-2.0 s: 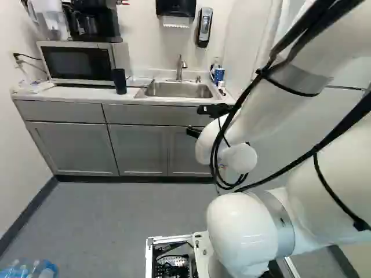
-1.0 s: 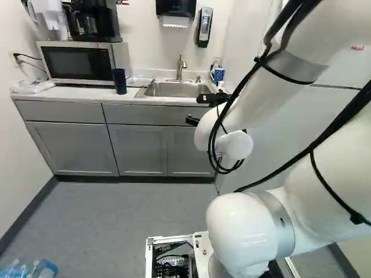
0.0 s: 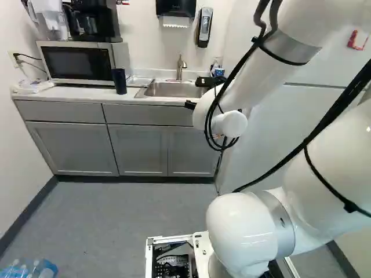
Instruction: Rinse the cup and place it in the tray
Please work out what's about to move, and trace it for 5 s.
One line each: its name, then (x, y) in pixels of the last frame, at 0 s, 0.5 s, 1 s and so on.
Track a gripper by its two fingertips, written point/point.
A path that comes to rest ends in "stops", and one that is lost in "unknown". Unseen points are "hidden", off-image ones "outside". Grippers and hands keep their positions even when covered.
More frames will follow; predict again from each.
black robot gripper: (191, 105)/(225, 107) (190, 98)/(225, 100) (189, 93)/(224, 94) (189, 89)/(224, 91) (189, 85)/(224, 87) (189, 80)/(225, 82) (190, 75)/(226, 76) (190, 68)/(226, 70) (190, 61)/(227, 63) (191, 56)/(227, 57) (191, 55)/(227, 57)

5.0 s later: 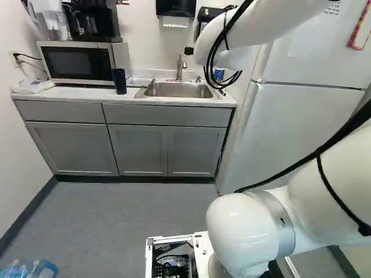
dark blue cup: (119, 82) (117, 83) (115, 84) (116, 86) (118, 89) (129, 90) (137, 91) (136, 93) (132, 94) stops
metal faucet lever: (180, 58) (180, 59) (181, 59) (186, 60) (192, 60) hidden hidden hidden (217, 66) stops

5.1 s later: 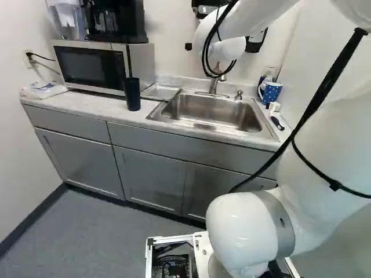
black robot gripper: (191, 51)/(224, 53) (192, 56)/(222, 58) (194, 60)/(222, 62) (196, 61)/(223, 63) (197, 61)/(224, 64) (197, 58)/(224, 60) (197, 56)/(224, 58) (198, 55)/(225, 57) (202, 56)/(229, 59) (205, 62)/(234, 66) (208, 72)/(237, 77)

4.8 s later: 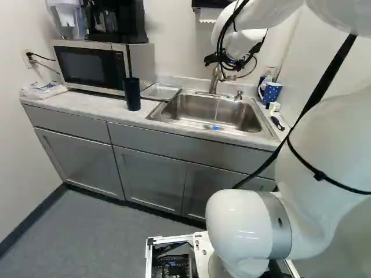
black robot gripper: (208, 65)/(237, 70) (209, 81)/(239, 87) (210, 92)/(240, 97) (210, 92)/(240, 98) (210, 92)/(240, 98) (203, 93)/(234, 97) (195, 93)/(224, 95) (185, 93)/(213, 92) (175, 92)/(203, 90) (164, 91)/(193, 88) (154, 90)/(182, 86)

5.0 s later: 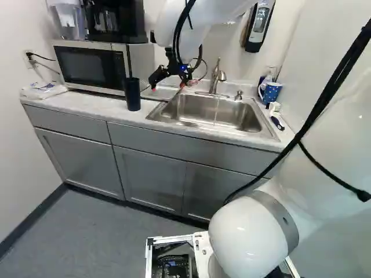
black robot gripper: (154, 90)/(182, 86) (143, 90)/(171, 86) (133, 93)/(162, 88) (128, 95)/(157, 90) (125, 96)/(153, 91) (122, 96)/(151, 92) (120, 96)/(149, 93) (118, 96)/(147, 94) stops

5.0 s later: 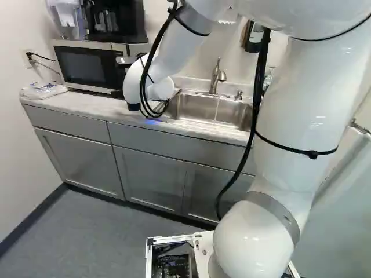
dark blue cup: (132, 94) (132, 94) (131, 94) (135, 89) (142, 85) (152, 81) (162, 80) (172, 79) (181, 82) (190, 87) (196, 90)
black robot gripper: (117, 95)/(145, 94) (118, 95)/(144, 95) (123, 96)/(139, 96) (128, 90)/(143, 91) (134, 85)/(150, 86) (144, 81)/(160, 82) (154, 80)/(170, 81) (164, 79)/(180, 81) (174, 82)/(189, 83) (183, 87)/(198, 89) (188, 90)/(204, 91)

